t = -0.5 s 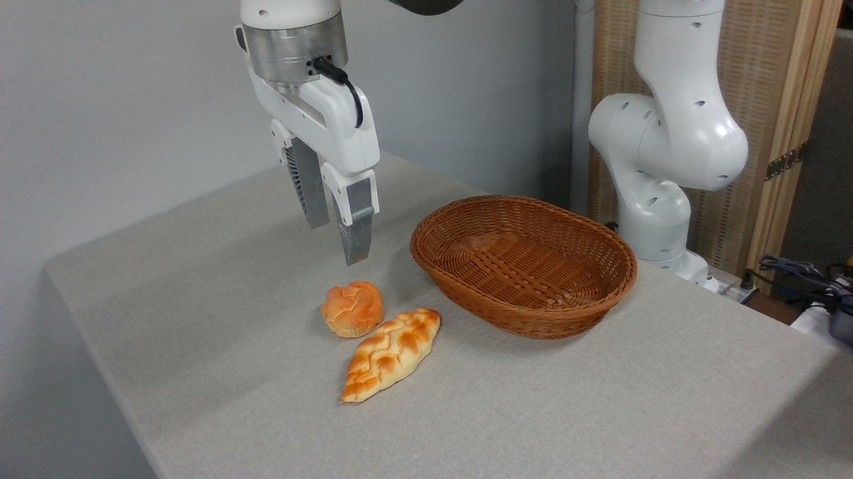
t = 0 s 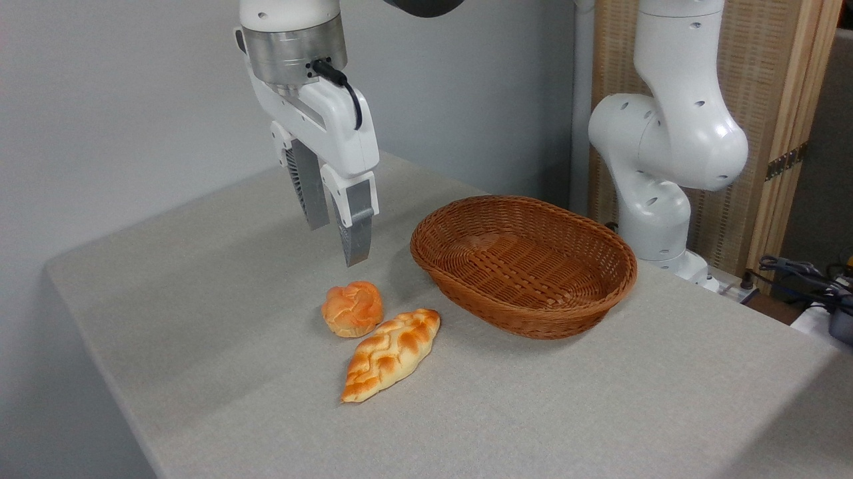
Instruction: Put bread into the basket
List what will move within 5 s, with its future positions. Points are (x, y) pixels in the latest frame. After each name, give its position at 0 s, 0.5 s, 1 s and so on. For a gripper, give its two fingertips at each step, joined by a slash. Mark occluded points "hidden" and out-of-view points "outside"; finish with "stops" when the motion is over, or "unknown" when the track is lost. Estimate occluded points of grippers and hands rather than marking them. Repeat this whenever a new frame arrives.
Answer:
round bread roll: (352, 309) (352, 309) (352, 309) (352, 309) (352, 309) (352, 310) (352, 313) (360, 266) (405, 232) (448, 232) (475, 249)
robot gripper: (357, 262)/(319, 226) (357, 270)/(331, 234) (357, 278)/(343, 242) (355, 293)/(353, 255) (350, 315)/(362, 272) (349, 327)/(366, 286) (350, 327)/(363, 295) (366, 275)/(364, 249) (416, 237)/(404, 216) (434, 226)/(415, 203) (414, 225)/(390, 197)

